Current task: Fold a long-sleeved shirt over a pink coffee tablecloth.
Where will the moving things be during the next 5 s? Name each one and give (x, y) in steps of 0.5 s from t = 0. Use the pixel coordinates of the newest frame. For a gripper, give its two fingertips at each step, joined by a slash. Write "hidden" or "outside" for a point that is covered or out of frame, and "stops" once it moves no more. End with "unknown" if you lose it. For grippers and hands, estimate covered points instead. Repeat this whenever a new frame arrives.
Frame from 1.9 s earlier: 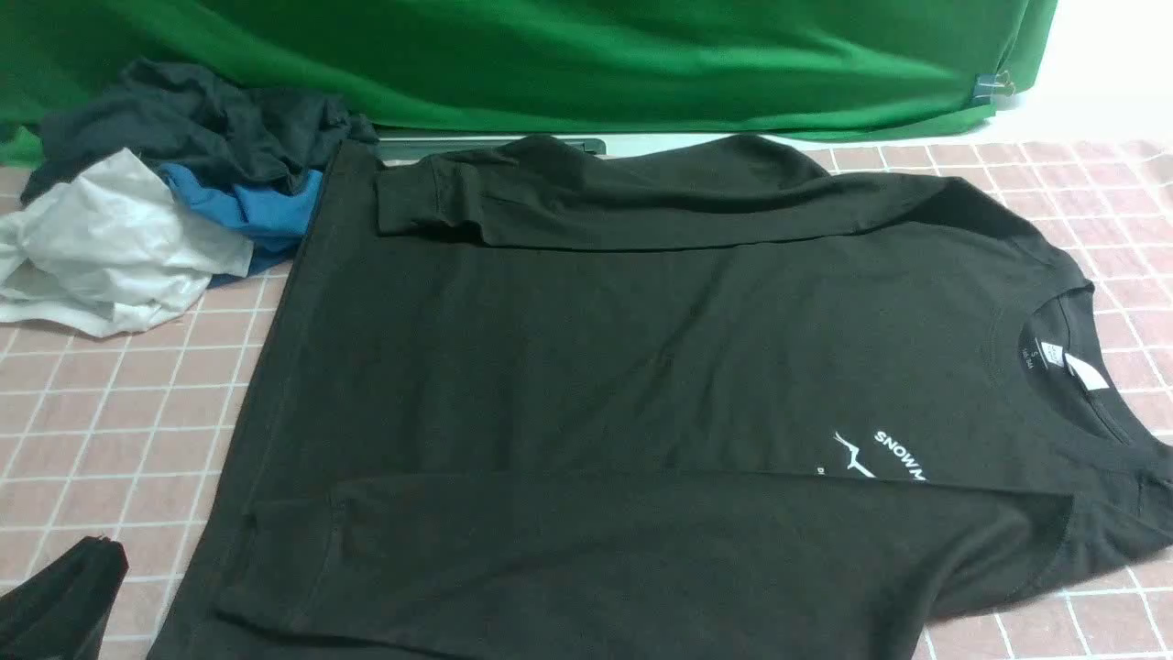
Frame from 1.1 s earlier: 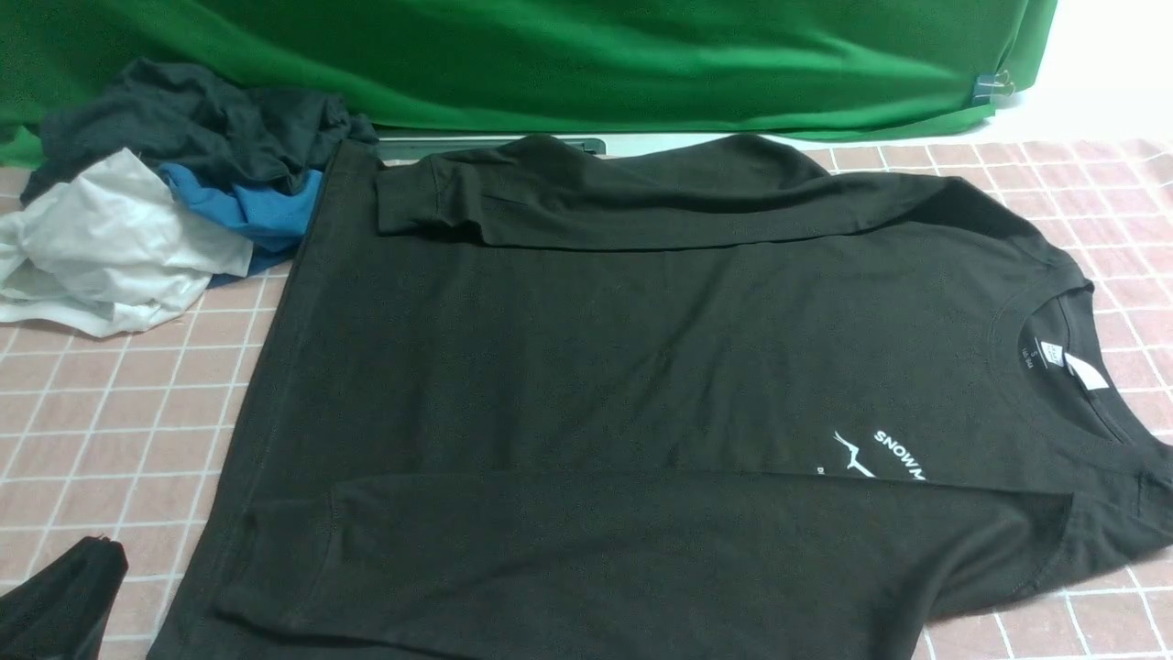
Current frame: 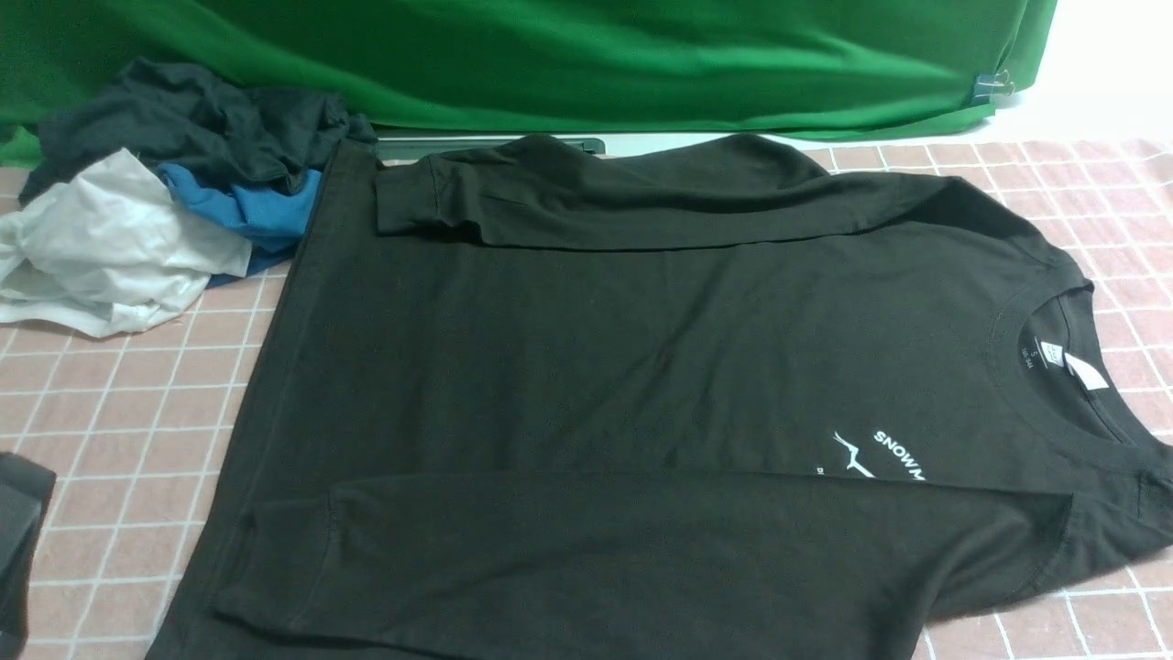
robot's left gripper: (17, 472)/(20, 471) (230, 544)/(233, 546) (309, 581)/(311, 583) (369, 527)/(371, 529) (302, 492)/(305, 494) (321, 444)/(348, 482) (346, 480)/(356, 501) (363, 446)/(365, 449) (351, 317)/(354, 321) (356, 263)/(359, 267) (376, 270)/(382, 276)
robot's right gripper: outside outside outside outside outside/(1105, 638) outside/(1106, 639) outside/(1100, 625) outside/(1098, 620) (1087, 584)/(1116, 551) (1112, 487)/(1147, 460) (1106, 469)/(1141, 449)

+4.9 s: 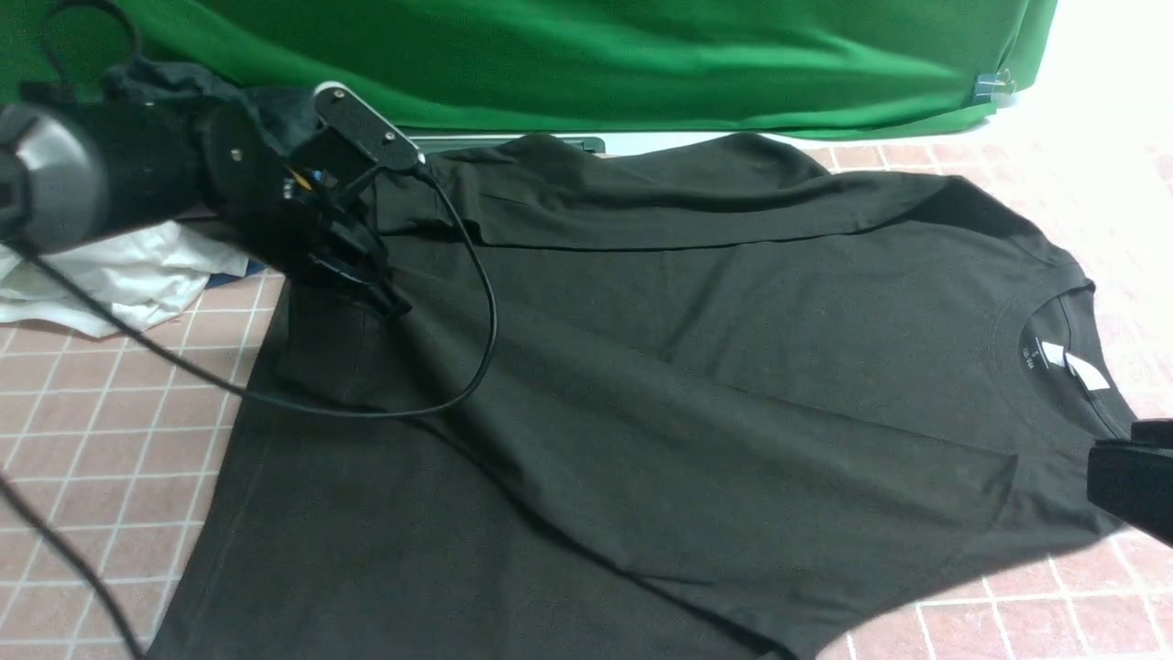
robot's left gripper: (375, 275)/(378, 278) (338, 232)/(381, 267) (393, 201)/(399, 210) (412, 196)/(431, 243) (421, 206)/(430, 237) (424, 221)/(426, 225) (370, 242)/(371, 246) (344, 280)/(344, 284) (306, 365)/(316, 401) (337, 321)/(366, 377) (288, 628)/outside
robot's right gripper: (1106, 470)/(1142, 450) (1106, 468)/(1141, 448) (1143, 382)/outside (1088, 351)/(1130, 333) (1090, 350)/(1132, 330) (1089, 350)/(1130, 330) (1089, 351)/(1130, 329) (1089, 353)/(1130, 330) (1089, 354)/(1130, 329) (1095, 378)/(1136, 352) (1067, 430)/(1106, 399)

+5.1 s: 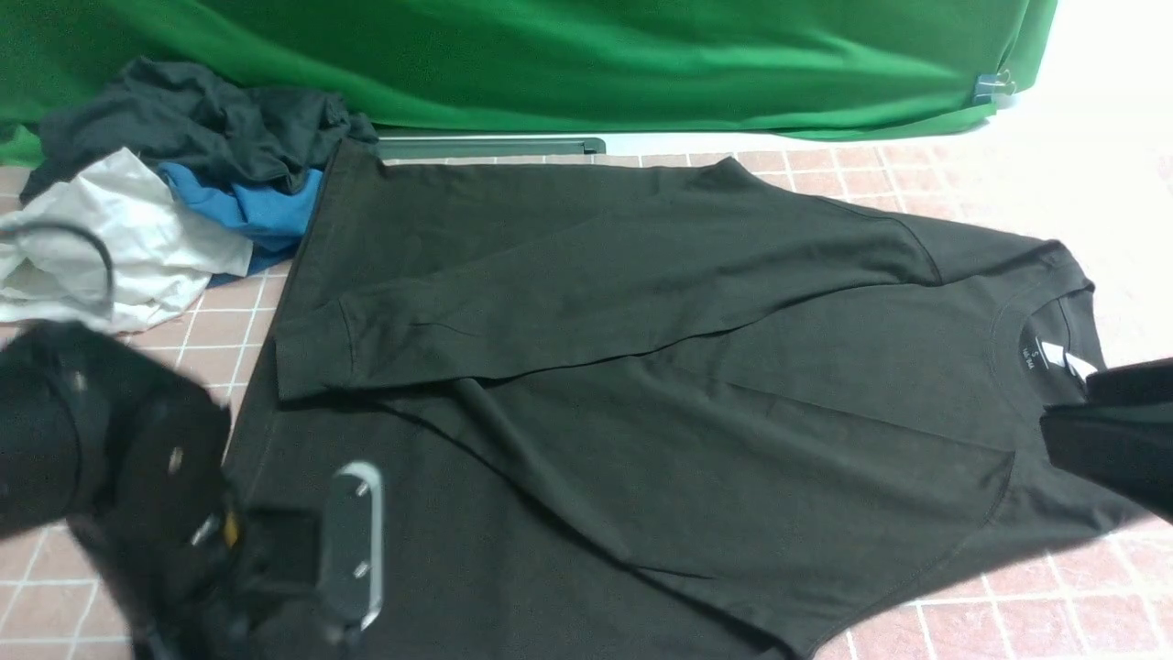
black long-sleeved shirt: (632, 414) (632, 414) (632, 414) (639, 409) (646, 405) (653, 401) (654, 400) (654, 400) (658, 403) (679, 421) (699, 439)
robot's left gripper: (240, 636)/outside (199, 605)/outside (223, 619)/outside (219, 632)/(217, 642) (229, 549)/(231, 553) (242, 509)/(245, 513) (253, 505)/(256, 509) (257, 498)/(260, 502) (257, 497)/(260, 501) (264, 498)/(267, 502) (205, 549)/(208, 554)
robot's right gripper: (1064, 432)/(1102, 401) (1059, 442)/(1096, 409) (1053, 431)/(1090, 398) (1052, 429)/(1089, 397) (990, 463)/(1027, 434) (993, 486)/(1020, 462) (987, 583)/(994, 522) (987, 567)/(985, 496) (981, 567)/(980, 533) (987, 555)/(987, 550) (1113, 657)/(1114, 653)

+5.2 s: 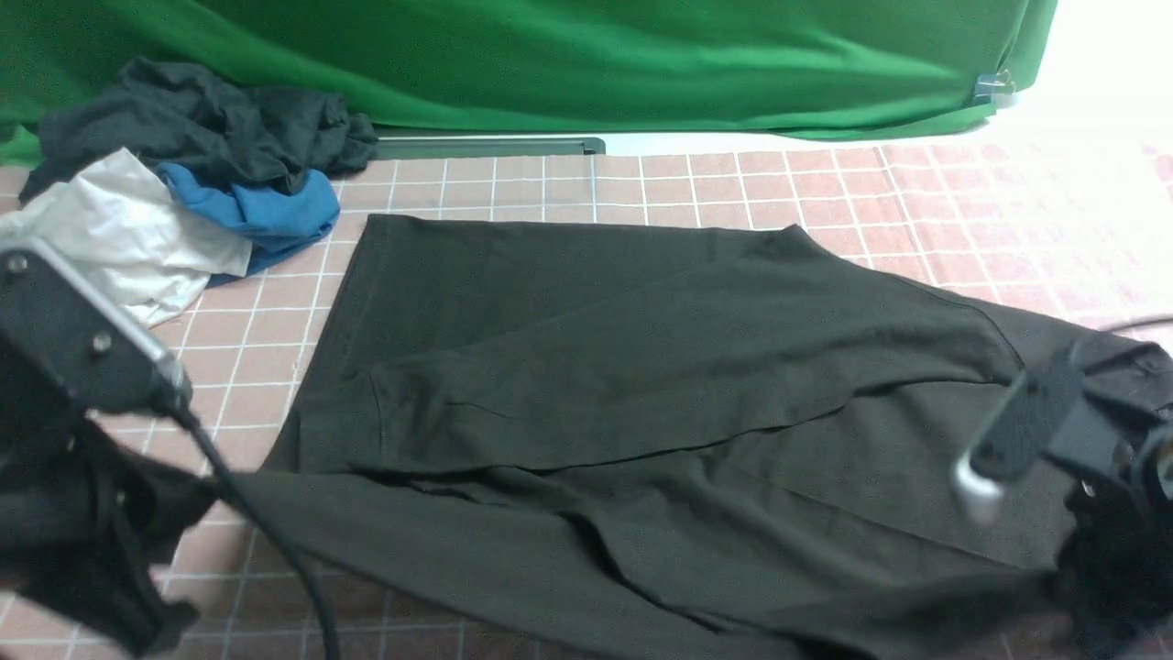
black long-sleeved shirt: (706, 446) (706, 395) (706, 348) (699, 335) stops
robot's left gripper: (187, 499)/(191, 503) (316, 307)/(319, 310) (336, 214)/(340, 216) (355, 196)/(358, 198) (328, 177)/(362, 200) (408, 98)/(411, 99) (441, 269)/(443, 271) (336, 389)/(338, 392) (365, 392)/(367, 395) (326, 378)/(329, 380) (326, 379)/(329, 382)
robot's right gripper: (1079, 602)/(1081, 598) (1045, 400)/(1048, 398) (1022, 283)/(1026, 281) (972, 262)/(976, 260) (878, 264)/(917, 250) (789, 310)/(791, 309) (832, 179)/(841, 177) (991, 145)/(1004, 142) (1171, 303)/outside (1147, 373)/outside (1131, 394)/outside

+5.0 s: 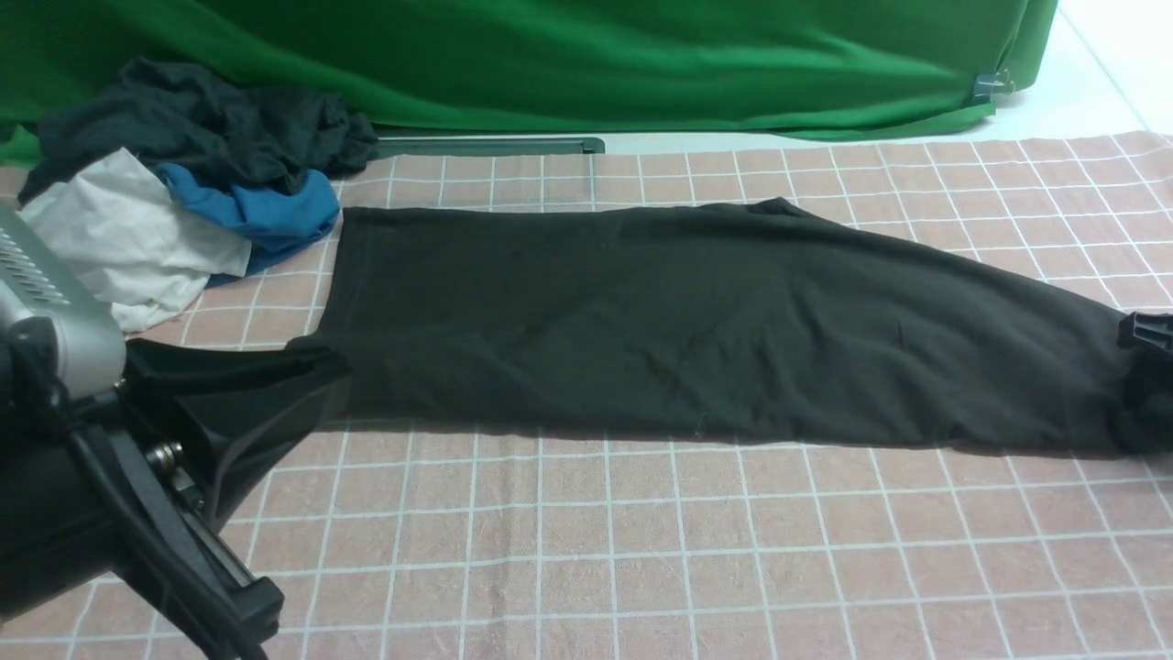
black long-sleeved shirt: (700, 332) (718, 326) (693, 326) (667, 325) (644, 325) (628, 330) (613, 334) stops
robot's left gripper: (326, 379)/(329, 382) (322, 387)/(324, 390) (321, 381)/(324, 383) (276, 350)/(279, 353) (159, 346)/(163, 349) (159, 349)/(162, 351) (159, 349)/(162, 351) (155, 350)/(159, 353) (157, 364)/(160, 367) (147, 349)/(151, 352) (149, 357)/(153, 359)
robot's right gripper: (1134, 394)/outside outside outside (768, 84)/(778, 84) (540, 166)/(550, 165) (446, 231)/(455, 230) (354, 229)/(416, 227) (521, 268)/(525, 266) (536, 396)/(539, 394) (785, 217)/(839, 219) (759, 274)/(802, 279)

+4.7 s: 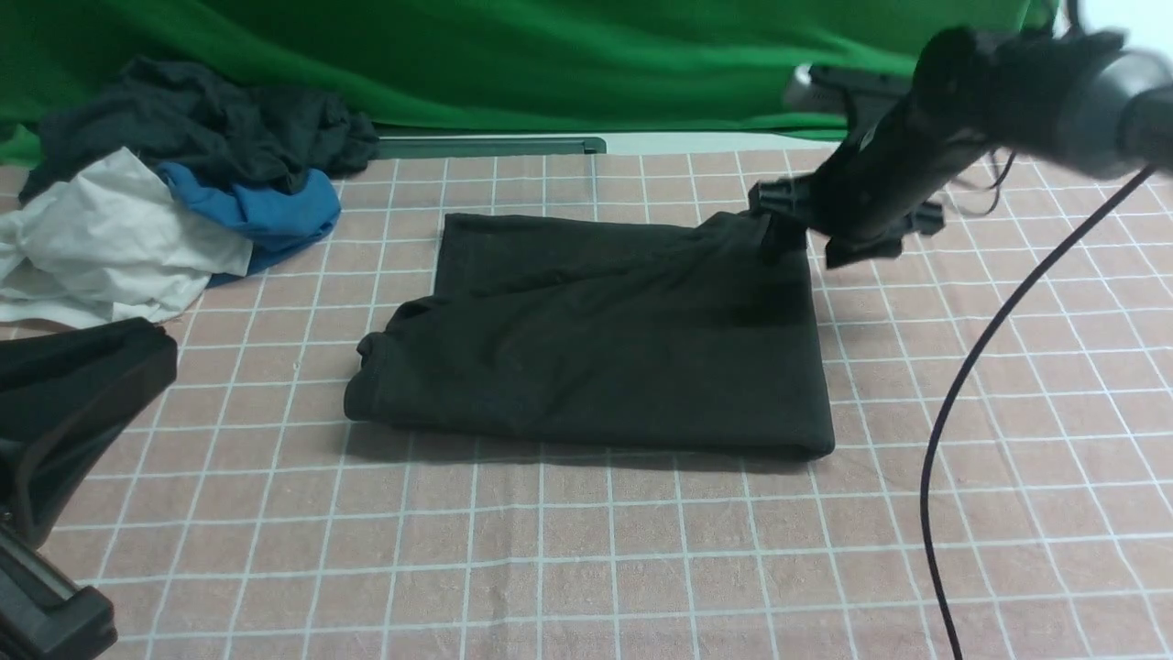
robot's left gripper: (147, 350)/(150, 352) (127, 367)/(130, 369) outside (70, 524)/(73, 527) stops
robot's right gripper: (770, 251)/(824, 257) (769, 269)/(785, 270) (751, 219)/(784, 219) (837, 188)/(854, 185) (957, 329)/(965, 327) (1101, 412)/(1106, 410) outside outside outside outside outside

